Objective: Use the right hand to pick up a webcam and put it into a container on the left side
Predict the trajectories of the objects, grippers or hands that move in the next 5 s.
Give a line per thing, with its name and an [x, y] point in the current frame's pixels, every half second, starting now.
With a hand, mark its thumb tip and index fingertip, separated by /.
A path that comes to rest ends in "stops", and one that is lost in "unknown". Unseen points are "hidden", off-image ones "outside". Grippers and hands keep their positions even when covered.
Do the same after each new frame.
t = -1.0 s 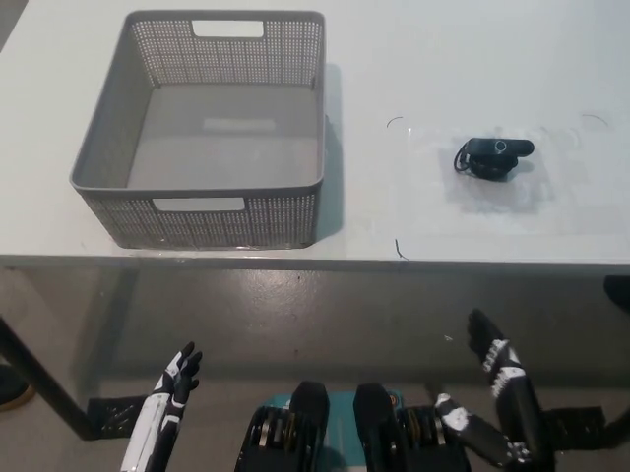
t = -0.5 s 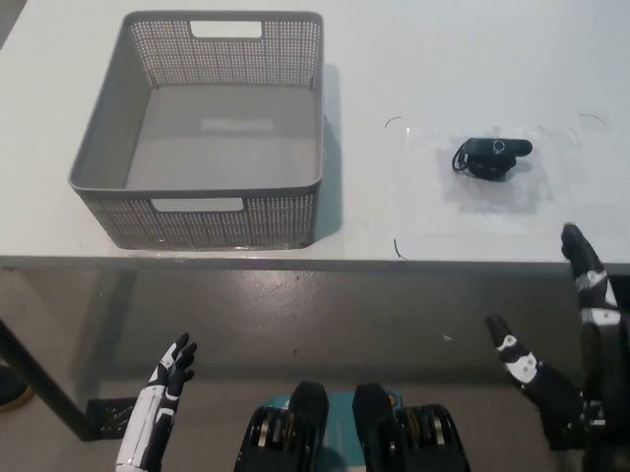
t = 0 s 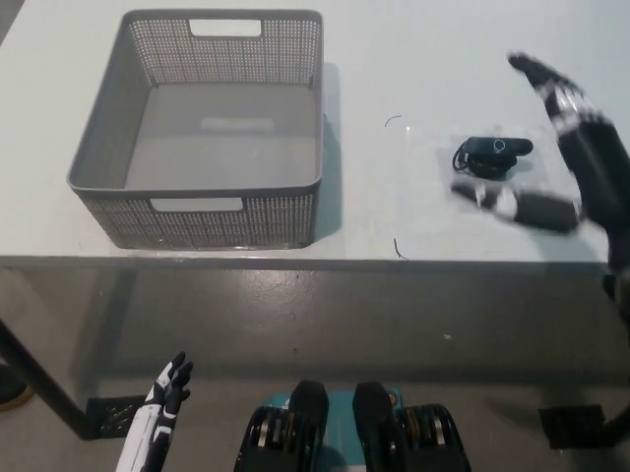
black webcam with cable: [494, 158] [494, 158] [494, 158] [494, 158] [494, 156] [496, 149] [494, 137] [499, 109] hidden hidden [165, 2]
left robot hand: [178, 388]/[183, 353] [180, 400]/[181, 365] [179, 399]/[181, 363] [179, 394]/[182, 358] [177, 387]/[181, 351] [174, 381]/[180, 344] [172, 372]/[178, 336] [170, 369]/[176, 333] [168, 370]/[174, 332] [175, 371]/[181, 332] [182, 373]/[186, 334]
right robot hand: [453, 187]/[510, 58] [439, 116]/[473, 24] [454, 123]/[487, 58] [458, 152]/[489, 92] [459, 173]/[486, 117] [463, 177]/[489, 130] [472, 156]/[486, 121] [479, 126]/[489, 92] outside outside [148, 16]/[157, 0]

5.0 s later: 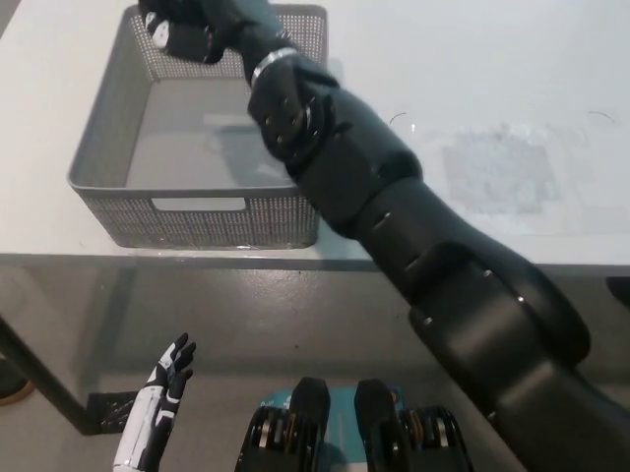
black webcam with cable: [165, 2] [195, 47] [219, 90] [212, 121] [209, 198] stops
left robot hand: [182, 373]/[186, 334] [194, 361]/[193, 325] [200, 362]/[195, 319] [201, 359]/[201, 317] [209, 359]/[206, 315] [208, 360]/[205, 318] [211, 363]/[204, 321] [202, 365]/[197, 325] [176, 365]/[175, 329] [167, 372]/[173, 334] [167, 363]/[176, 328]
right robot hand: [148, 16]/[157, 0] [178, 71]/[187, 25] [202, 111]/[210, 67] [195, 136]/[208, 71] [190, 133]/[214, 50] outside [297, 54]/[364, 16] [407, 219]/[467, 116] [437, 371]/[486, 297] [435, 390]/[481, 322] [432, 387]/[478, 320]

